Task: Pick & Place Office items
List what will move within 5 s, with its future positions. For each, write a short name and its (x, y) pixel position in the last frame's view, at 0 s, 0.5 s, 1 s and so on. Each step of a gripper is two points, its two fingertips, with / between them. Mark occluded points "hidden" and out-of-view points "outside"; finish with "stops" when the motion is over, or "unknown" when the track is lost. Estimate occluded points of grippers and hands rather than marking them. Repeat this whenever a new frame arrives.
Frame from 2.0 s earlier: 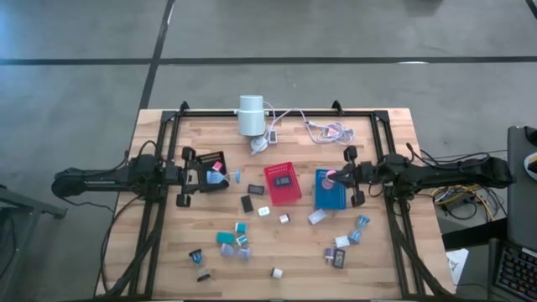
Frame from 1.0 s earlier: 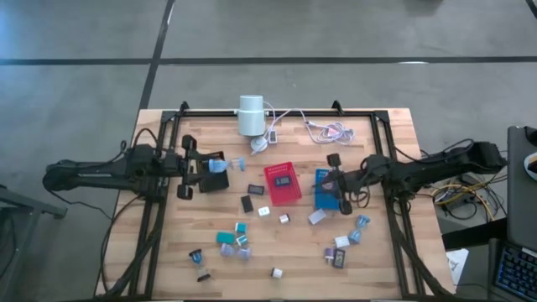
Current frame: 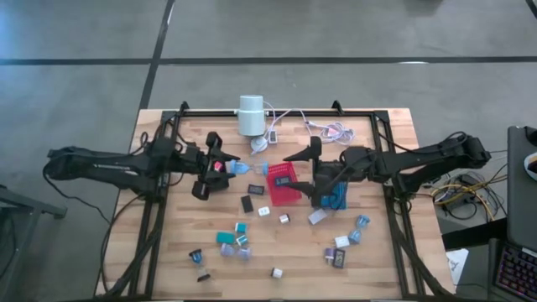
light blue hourglass: (249, 168) (259, 170) (268, 172) (270, 172) (271, 171) (273, 170) (284, 170) (311, 169) (337, 168) (346, 170) (345, 169)
robot's left gripper: (239, 162)/(237, 175) (254, 165)/(251, 177) (258, 165)/(255, 177) (261, 164)/(258, 176) (261, 164)/(258, 176) (261, 165)/(258, 177) (247, 161)/(240, 187) (216, 171)/(213, 185) (210, 178)/(210, 178) stops
robot's right gripper: (284, 183)/(284, 160) (280, 180)/(280, 157) (280, 180)/(279, 161) (278, 178)/(278, 165) (277, 179)/(277, 164) (278, 178)/(277, 166) (288, 178)/(287, 165) (320, 173)/(319, 160) (346, 176)/(345, 164) (352, 179)/(351, 167) (347, 181)/(346, 170)

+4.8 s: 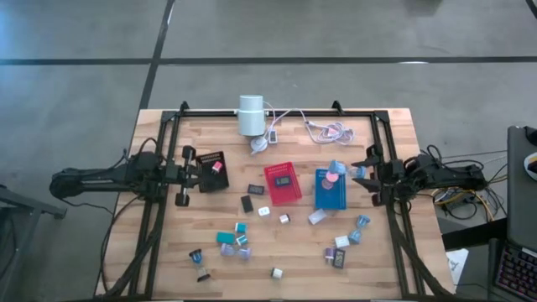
light blue hourglass: (347, 169) (341, 169) (340, 155) (341, 153) (332, 173) (326, 186) (327, 188) stops
robot's right gripper: (352, 178)/(350, 167) (345, 176)/(345, 166) (342, 161)/(344, 152) (342, 158)/(345, 148) (329, 173)/(331, 163) (321, 192)/(321, 182) (325, 196)/(326, 186) (325, 198)/(326, 189) (324, 199)/(325, 191) stops

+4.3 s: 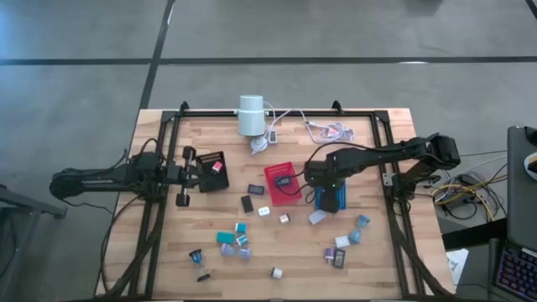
robot's left gripper: (213, 179)/(213, 179) (213, 178)/(213, 179) (213, 179)/(213, 179) (213, 179)/(213, 179) (213, 178)/(213, 179) (213, 178)/(213, 179) (213, 178)/(213, 179) (214, 179)/(214, 179) (214, 166)/(214, 166) (210, 166)/(210, 166) (210, 163)/(210, 163)
robot's right gripper: (324, 200)/(324, 191) (322, 200)/(323, 190) (321, 199)/(322, 189) (322, 202)/(323, 192) (322, 206)/(322, 191) (323, 202)/(323, 188) (323, 182)/(323, 167) (320, 164)/(319, 163) (327, 162)/(327, 162) (334, 166)/(334, 166) (331, 169)/(331, 168)

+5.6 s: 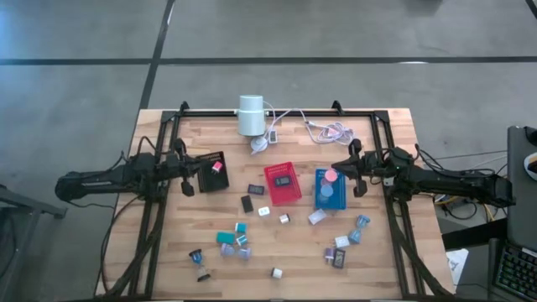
robot's left gripper: (210, 161)/(210, 161) (210, 161)/(210, 161) (210, 161)/(210, 161) (210, 161)/(210, 161) (209, 158)/(209, 159) (216, 163)/(216, 163) (233, 176)/(233, 176) (243, 186)/(243, 190) (244, 194)/(246, 209) (245, 196)/(249, 213) (245, 195)/(250, 213)

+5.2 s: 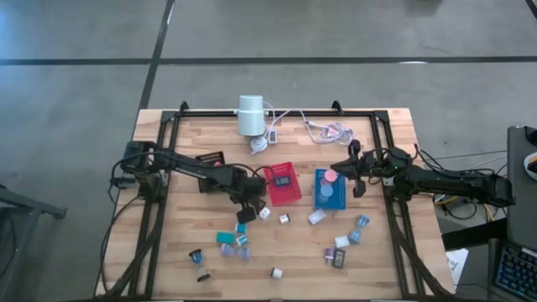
dark purple rectangular stamp: hidden hidden hidden hidden hidden hidden (261, 180) (255, 178) (246, 175) (237, 172) (234, 172)
robot's left gripper: (245, 195)/(249, 213) (250, 180)/(245, 199) (254, 178)/(248, 195) (255, 179)/(248, 195) (258, 181)/(252, 195) (254, 188)/(251, 194) (254, 183)/(252, 189) (271, 178)/(269, 184) (260, 170)/(259, 177) (237, 170)/(237, 176) (233, 169)/(233, 175)

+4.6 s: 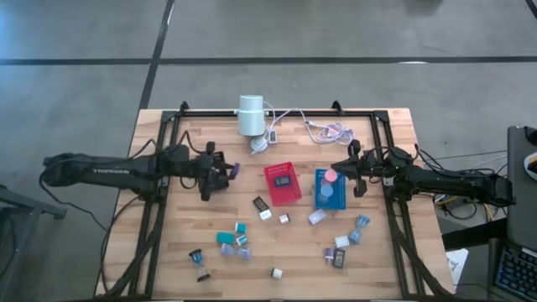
dark purple rectangular stamp: (235, 171) (234, 173) (234, 174) (233, 175) (263, 171) (280, 179) stops
robot's left gripper: (235, 170)/(235, 177) (233, 168)/(233, 175) (233, 171)/(233, 177) (233, 175)/(233, 181) (263, 170)/(263, 176) (280, 175)/(280, 181) (279, 176)/(279, 182) (273, 163)/(272, 179) (224, 148)/(224, 155) (203, 158)/(203, 158) (207, 166)/(207, 166)

